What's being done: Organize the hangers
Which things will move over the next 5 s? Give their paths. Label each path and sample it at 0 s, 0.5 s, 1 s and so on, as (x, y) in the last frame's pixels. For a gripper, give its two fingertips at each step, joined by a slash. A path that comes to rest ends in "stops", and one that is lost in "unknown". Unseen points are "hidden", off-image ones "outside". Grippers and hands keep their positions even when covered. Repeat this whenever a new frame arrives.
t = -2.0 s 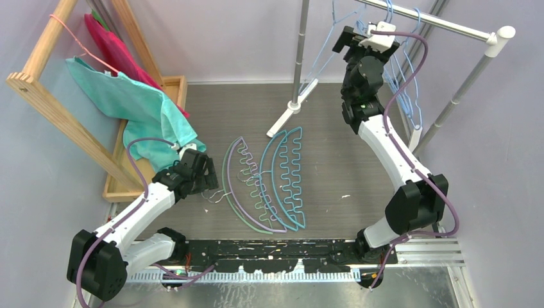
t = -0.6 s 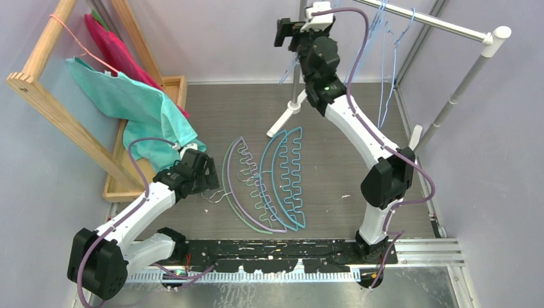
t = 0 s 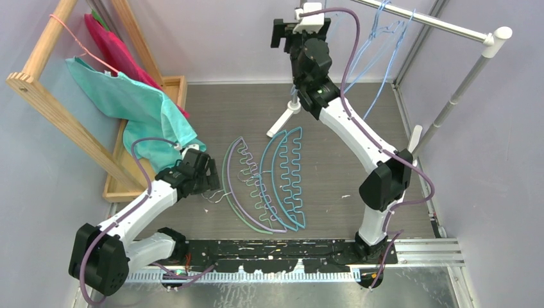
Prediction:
light blue wire hanger: (316, 45) (320, 45) (325, 45) (339, 47) (356, 50) (354, 49) (351, 47) (353, 49) (361, 54) (390, 66) (414, 73)
light blue wire hanger: (367, 51) (360, 52) (360, 51) (370, 51) (384, 55) (379, 53) (373, 52) (374, 53) (378, 56) (397, 66) (418, 72)
light blue wire hanger: (373, 53) (369, 54) (369, 52) (378, 53) (390, 57) (385, 55) (379, 53) (379, 54) (383, 57) (400, 65) (421, 71)
light blue wire hanger: (387, 64) (386, 62) (390, 61) (399, 61) (412, 69) (409, 66) (402, 61) (398, 61) (402, 61) (412, 68) (425, 71)
white and metal clothes rack: (388, 92) (388, 92) (388, 92) (394, 91) (404, 95) (400, 94) (395, 92) stops
robot's right gripper: (277, 23)/(307, 22) (258, 34)/(288, 30) (271, 27)/(301, 25) (309, 17)/(337, 20) (316, 22)/(345, 25) (318, 32)/(348, 32) (314, 33)/(338, 33) (328, 31)/(328, 31) (355, 38)/(355, 38) (393, 39)/(393, 39) (417, 52)/(418, 52)

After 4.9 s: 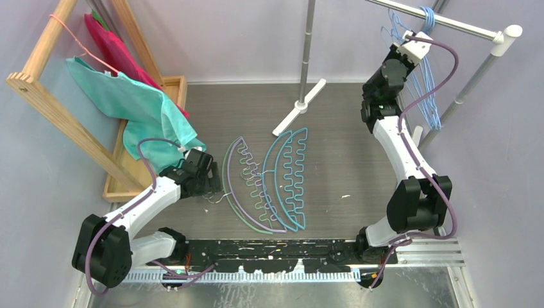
light blue wire hanger: (411, 72) (437, 81) (437, 82) (430, 81) (420, 73) (416, 74) (407, 75) (410, 76) (414, 76) (426, 80) (443, 89)
light blue wire hanger: (415, 71) (439, 78) (440, 79) (432, 79) (421, 73) (418, 74) (409, 75) (413, 76) (416, 76) (428, 80) (446, 89)
light blue wire hanger: (418, 71) (442, 77) (442, 77) (434, 77) (424, 73) (421, 74) (412, 76) (415, 76) (418, 76) (430, 80) (448, 89)
light blue wire hanger: (422, 71) (444, 75) (444, 76) (436, 75) (426, 73) (423, 74) (415, 77) (418, 77) (421, 77) (432, 80) (451, 89)
robot's right gripper: (415, 49)/(415, 50) (442, 64)/(442, 64) (449, 73)/(449, 73) (430, 70)/(431, 71) (393, 69)/(394, 69) (377, 65)/(378, 65) (377, 44)/(378, 44) (388, 35)/(389, 35) (413, 34)/(414, 34) (438, 39)/(440, 39) (464, 47)/(465, 48)

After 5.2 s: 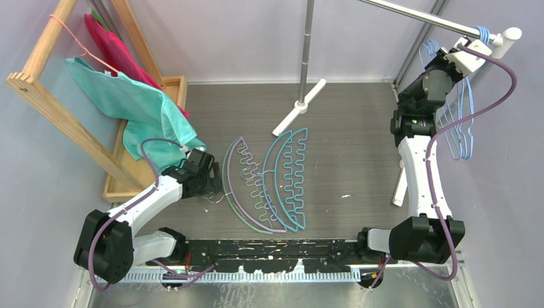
teal curved notched hanger: (292, 178) (292, 178) (292, 178) (292, 178) (292, 178) (292, 178) (297, 165) (305, 148) (324, 109) (343, 69) (361, 45)
robot's right gripper: (466, 52)/(467, 53) (453, 47)/(465, 55) (397, 47)/(429, 58) (299, 100)/(327, 96) (271, 166)/(289, 158) (275, 184)/(289, 178) (274, 193)/(282, 189) (281, 179)/(282, 179) (299, 129)/(301, 129) (321, 72)/(322, 73) (335, 52)/(336, 53)

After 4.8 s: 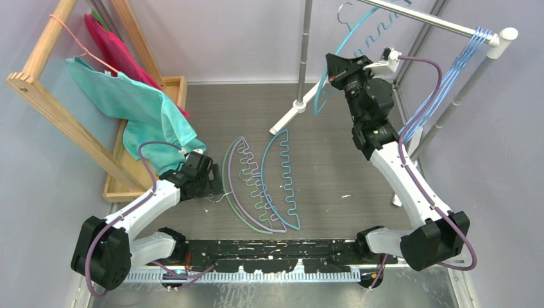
teal curved notched hanger: (354, 44) (375, 47) (384, 54) (379, 60) (380, 62) (381, 63) (384, 67) (388, 69) (382, 64) stops
blue curved notched hanger: (277, 180) (277, 180) (277, 180) (277, 180) (277, 180) (277, 180) (277, 180) (277, 179) (280, 161) (298, 124) (315, 85)
robot's left gripper: (195, 195)/(219, 190) (195, 195)/(219, 190) (196, 195)/(220, 191) (196, 195)/(220, 190) (197, 195)/(220, 190) (196, 195)/(220, 190) (196, 193)/(220, 188) (196, 193)/(220, 188) (195, 192)/(219, 187) (199, 190)/(224, 188) (205, 184)/(230, 185)
robot's right gripper: (329, 55)/(330, 56) (358, 47)/(359, 48) (370, 53)/(370, 54) (382, 56)/(390, 68) (352, 45)/(366, 48) (251, 150)/(264, 143) (266, 193)/(276, 187) (264, 201)/(270, 197) (271, 190)/(272, 189) (279, 157)/(280, 156) (300, 97)/(301, 98)

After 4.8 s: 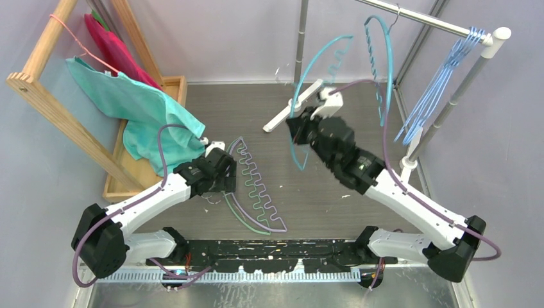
blue curved notched hanger: (313, 96) (319, 60) (333, 41) (354, 41) (350, 50) (356, 58) (359, 53) (358, 55) (356, 59) (351, 53) (348, 50)
robot's left gripper: (205, 184)/(230, 185) (203, 184)/(228, 185) (199, 184)/(225, 185) (199, 184)/(224, 185) (198, 184)/(224, 185) (198, 184)/(224, 184) (198, 185)/(224, 185) (200, 187)/(226, 187) (188, 186)/(213, 179) (184, 181)/(210, 174) (181, 184)/(207, 176)
robot's right gripper: (289, 119)/(290, 119) (291, 73)/(292, 73) (315, 46)/(315, 46) (333, 44)/(334, 44) (336, 46)/(339, 49) (342, 43)/(353, 54) (353, 63)/(373, 72) (266, 115)/(284, 106) (248, 205)/(257, 193) (240, 221)/(248, 211) (244, 213)/(245, 213)

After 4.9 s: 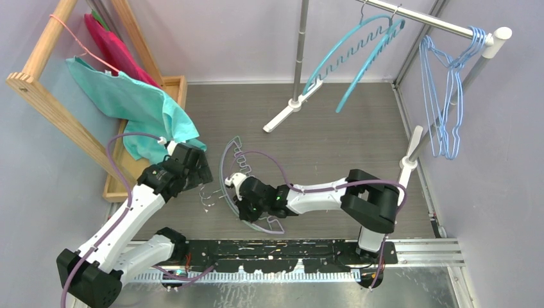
light blue wire hanger: (441, 92) (441, 92) (441, 92) (441, 90) (436, 89) (435, 88) (433, 86) (431, 85) (433, 85) (435, 87) (437, 88)
light blue wire hanger: (444, 92) (444, 92) (444, 92) (444, 90) (439, 89) (438, 88) (435, 86) (434, 85) (435, 85) (437, 87) (439, 88)
light blue wire hanger: (445, 93) (445, 93) (445, 93) (445, 91) (441, 90) (440, 88) (437, 87) (436, 85) (437, 86) (439, 88) (441, 89)
light blue wire hanger: (448, 94) (448, 94) (448, 93) (448, 92) (443, 91) (442, 89) (440, 88) (438, 86) (439, 87) (441, 89) (444, 90)
blue curved notched hanger: (348, 50) (352, 50) (348, 48) (353, 48) (367, 53) (372, 54) (369, 56) (374, 57) stops
purple curved notched hanger: (246, 191) (272, 146) (275, 135) (276, 117) (269, 119) (255, 109) (257, 72) (290, 52) (310, 47) (324, 48) (339, 49)
robot's right gripper: (242, 215)/(243, 215) (263, 173)/(264, 173) (255, 159)/(256, 159) (247, 137)/(248, 136) (249, 142)/(250, 141) (221, 154)/(221, 154) (229, 85)/(230, 85) (261, 59)/(262, 59) (302, 31)/(302, 32) (321, 34)/(322, 34) (326, 42)/(330, 49)

